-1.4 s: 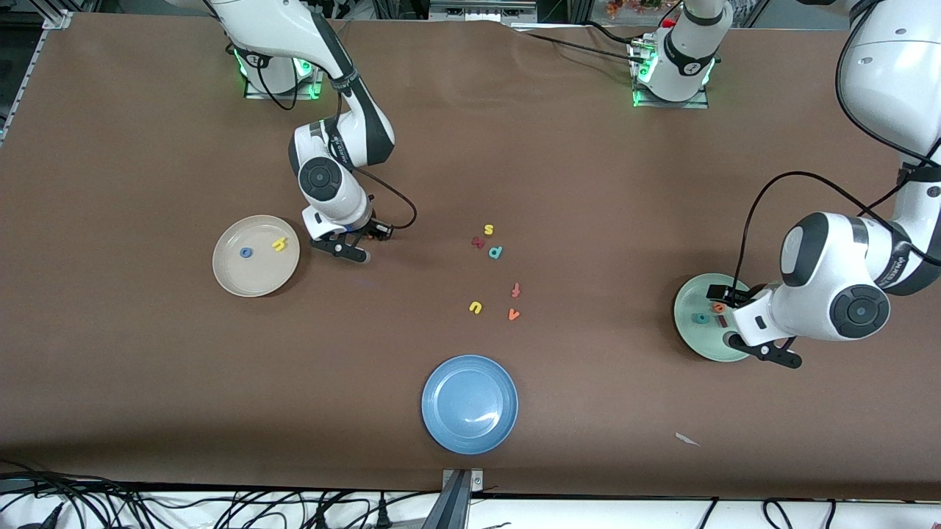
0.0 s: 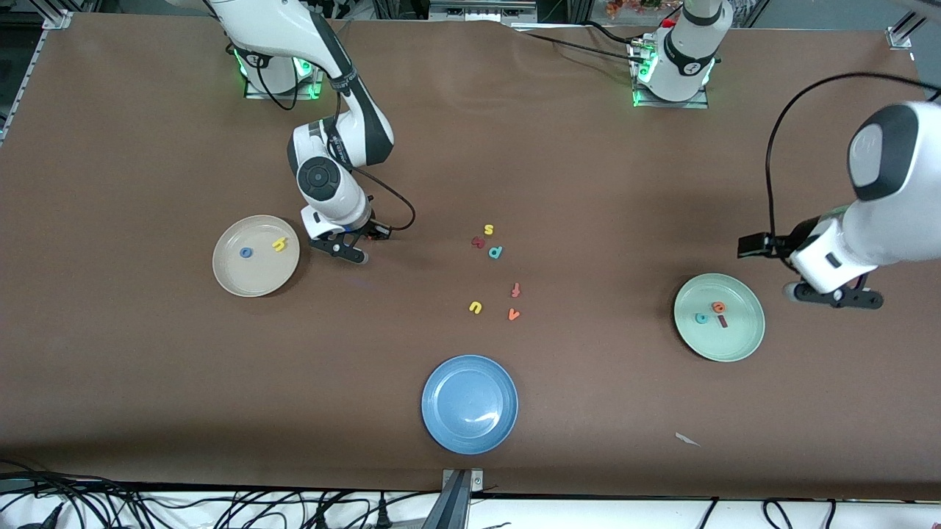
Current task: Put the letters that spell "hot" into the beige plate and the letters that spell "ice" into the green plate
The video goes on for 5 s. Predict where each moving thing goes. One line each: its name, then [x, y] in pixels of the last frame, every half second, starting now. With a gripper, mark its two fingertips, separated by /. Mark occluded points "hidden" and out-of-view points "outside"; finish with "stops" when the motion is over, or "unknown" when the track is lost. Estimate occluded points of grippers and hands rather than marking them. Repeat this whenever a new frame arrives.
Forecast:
robot's left gripper: [741, 252]/[789, 257] [776, 206]/[831, 211] [791, 179]/[850, 184] [800, 174]/[860, 179] stops
robot's right gripper: [369, 234]/[376, 236] [341, 234]/[348, 237] [282, 238]/[290, 240] [253, 238]/[262, 240] [247, 237]/[272, 243] [190, 242]/[231, 253] [116, 231]/[164, 243] [128, 235]/[176, 247] [119, 236]/[166, 249] [98, 249]/[147, 260] [91, 258]/[140, 265]

